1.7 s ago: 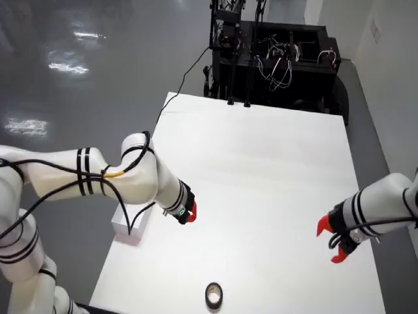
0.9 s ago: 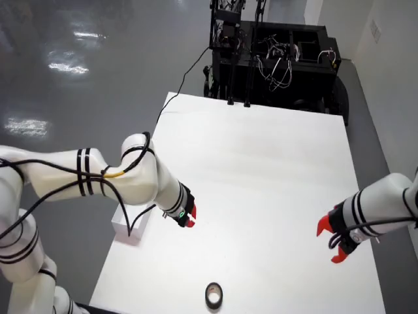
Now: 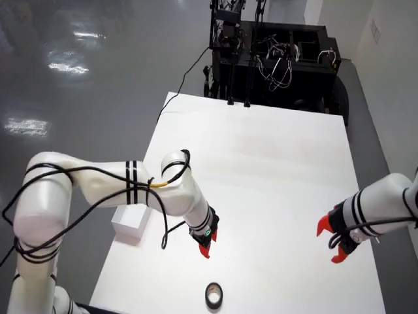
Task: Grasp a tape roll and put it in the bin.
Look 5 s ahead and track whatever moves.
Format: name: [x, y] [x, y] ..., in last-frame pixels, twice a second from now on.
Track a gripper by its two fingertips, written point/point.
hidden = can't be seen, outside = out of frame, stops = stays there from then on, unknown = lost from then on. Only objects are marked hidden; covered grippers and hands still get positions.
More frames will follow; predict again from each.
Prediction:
gripper: [218, 232]/[207, 254] [218, 247]/[206, 269] [215, 265]/[203, 286] [215, 274]/[203, 296] [217, 283]/[204, 306] [225, 288]/[213, 312] [226, 283]/[214, 308] [218, 278]/[208, 303] [212, 285]/[201, 311] [215, 287]/[204, 313] [220, 289]/[210, 313]

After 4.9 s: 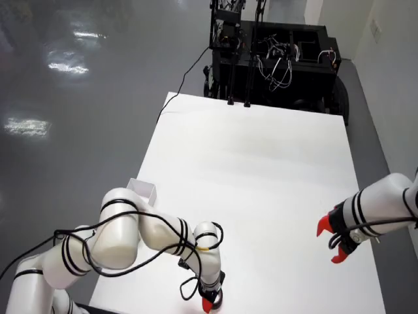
black tape roll: [214, 296] [214, 295] [215, 295] [216, 292] [214, 283] [212, 273] [199, 235] [180, 200] [156, 182] [135, 168] [130, 179]
gripper: [220, 288]/[209, 313] [221, 292]/outside [219, 297]/[213, 311] [215, 303]/[215, 304] [212, 304]/[212, 304] [210, 283]/[210, 283] [198, 243]/[198, 243] [181, 210]/[181, 211] [155, 185]/[155, 185] [135, 176]/[135, 176] [131, 173]/[129, 182]

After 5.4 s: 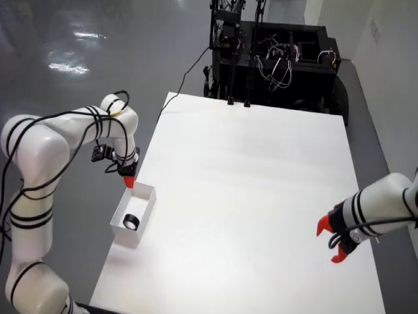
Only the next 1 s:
gripper: [136, 174]/[134, 185] [154, 194]/[154, 194] [177, 214]/[177, 214]

